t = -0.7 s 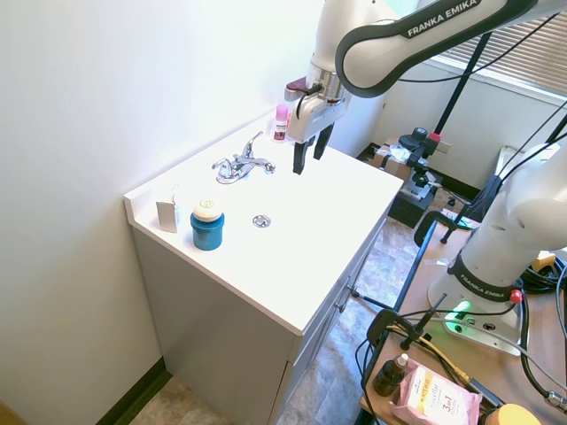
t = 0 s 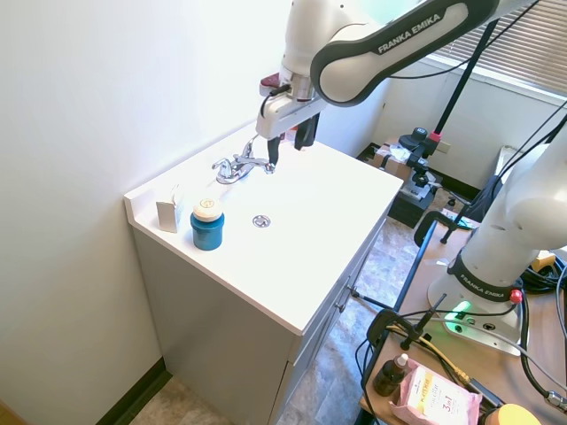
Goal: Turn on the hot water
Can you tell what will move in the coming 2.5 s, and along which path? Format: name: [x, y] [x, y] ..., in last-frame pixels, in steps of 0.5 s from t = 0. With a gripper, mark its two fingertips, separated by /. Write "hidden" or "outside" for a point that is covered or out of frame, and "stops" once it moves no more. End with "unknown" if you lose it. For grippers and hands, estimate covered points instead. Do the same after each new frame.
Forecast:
robot gripper: [273, 165]/[298, 150] [238, 151]/[266, 138] [219, 152]/[248, 139] [215, 163]/[243, 149] [225, 170]/[252, 157] [253, 183]/[281, 170]

